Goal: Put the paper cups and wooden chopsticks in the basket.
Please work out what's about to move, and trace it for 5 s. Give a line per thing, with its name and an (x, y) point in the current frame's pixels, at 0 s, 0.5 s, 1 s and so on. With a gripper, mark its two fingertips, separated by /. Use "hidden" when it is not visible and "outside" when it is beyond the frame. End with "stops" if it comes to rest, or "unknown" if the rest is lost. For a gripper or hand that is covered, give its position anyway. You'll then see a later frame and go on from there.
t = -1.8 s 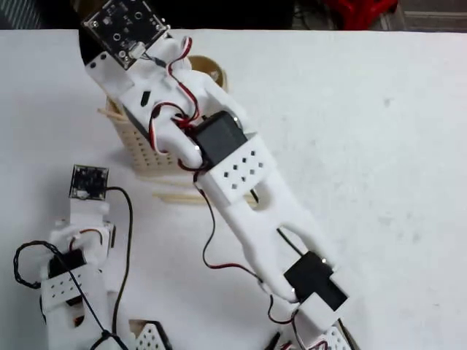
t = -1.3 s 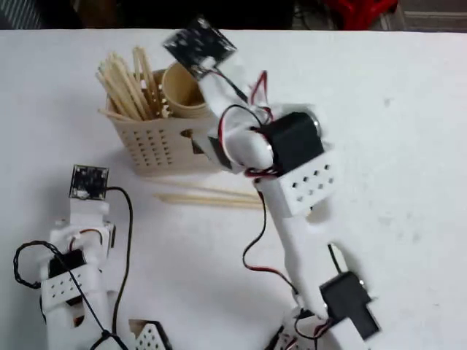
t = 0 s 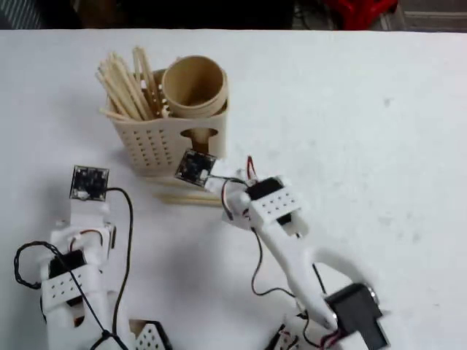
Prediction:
wooden chopstick: (220, 203) (220, 203) (220, 203) (221, 209) (221, 220) (220, 225) stops
wooden chopstick: (201, 188) (201, 188) (200, 188) (200, 191) (199, 198) (196, 201) stops
wooden chopstick: (212, 199) (212, 198) (212, 198) (213, 201) (213, 208) (213, 212) stops
right gripper: (224, 214)/(233, 195) (225, 212)/(233, 194) (225, 211)/(233, 193) (225, 215)/(230, 198) (214, 223)/(219, 206) (204, 226)/(209, 211) (200, 224)/(207, 210) (201, 223)/(209, 208) (198, 226)/(205, 211) (194, 228)/(198, 217) (196, 222)/(199, 217)

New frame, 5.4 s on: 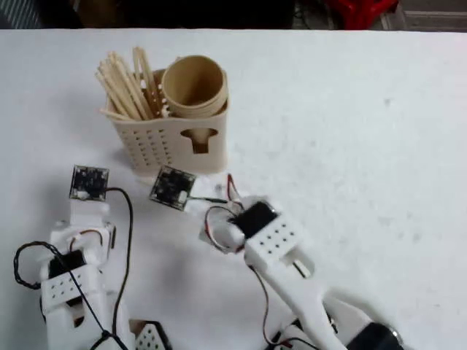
wooden chopstick: (219, 222) (203, 177) (150, 69) (129, 40) (130, 62) (132, 79) (134, 96) stops
wooden chopstick: (195, 201) (195, 201) (195, 201) (195, 201) (195, 201) (195, 201) (195, 201) (195, 201) (195, 201) (194, 205) (194, 211)
wooden chopstick: (214, 212) (214, 212) (214, 212) (214, 212) (214, 212) (214, 212) (214, 212) (214, 213) (214, 213) (213, 218) (211, 224)
right gripper: (199, 215)/(202, 210) (182, 165)/(187, 160) (131, 59)/(143, 55) (79, 10)/(110, 1) (91, 31)/(119, 18) (142, 108)/(162, 94) (193, 184)/(205, 169) (209, 207)/(218, 193) (212, 213)/(221, 199) (211, 218)/(219, 204) (209, 223)/(215, 209)

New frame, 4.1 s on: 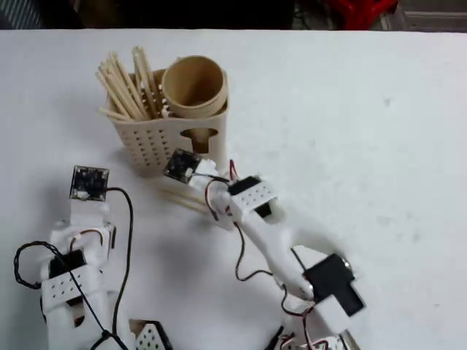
wooden chopstick: (195, 201) (194, 206) (194, 212) (195, 215) (203, 208) (204, 207) (202, 206) (197, 202) (180, 153) (153, 75) (134, 54)
wooden chopstick: (214, 214) (212, 219) (211, 225) (210, 230) (211, 230) (212, 230) (212, 230) (210, 229) stops
right gripper: (213, 214)/(221, 201) (211, 219)/(218, 205) (208, 224)/(215, 210) (207, 227)/(213, 213) (211, 221)/(219, 208) (203, 212)/(209, 203) (193, 204)/(196, 198) (189, 201)/(192, 196) (179, 159)/(183, 154) (143, 66)/(148, 62) (108, 17)/(115, 13)

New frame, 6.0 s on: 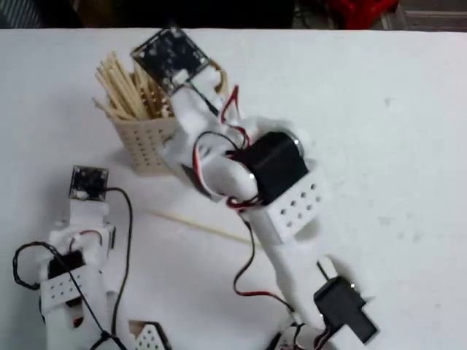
wooden chopstick: (208, 228) (208, 228) (208, 228) (208, 228) (209, 229) (216, 221) (203, 166) (168, 91) (139, 46) (129, 48) (135, 82)
right gripper: (173, 155)/(190, 142) (177, 187)/(188, 173) (181, 220)/(185, 205) (183, 230)/(185, 218) (184, 224)/(186, 218) (193, 210)/(196, 205) (189, 158)/(195, 155) (147, 66)/(153, 65) (105, 1)/(111, 0) (96, 5)/(107, 0) (100, 19)/(124, 10)

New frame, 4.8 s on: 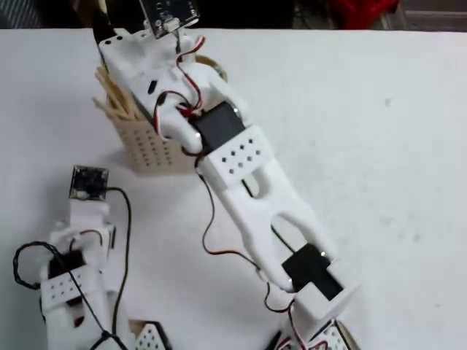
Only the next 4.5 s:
wooden chopstick: (125, 49) (141, 100) stops
left gripper: (95, 241)/(102, 241) (95, 241)/(102, 241) (96, 240)/(103, 240) (98, 239)/(105, 239) (99, 241)/(106, 242) (97, 226)/(104, 227) (101, 209)/(107, 209) (109, 205)/(114, 205) (109, 224)/(115, 224) (111, 236)/(117, 236)
right gripper: (96, 9)/(115, 0) (120, 46)/(145, 37) (169, 117)/(191, 109) (224, 188)/(240, 181) (271, 224)/(280, 220) (299, 234)/(305, 232) (312, 223)/(317, 222) (319, 215)/(325, 214) (313, 235)/(319, 233) (312, 250)/(317, 248)

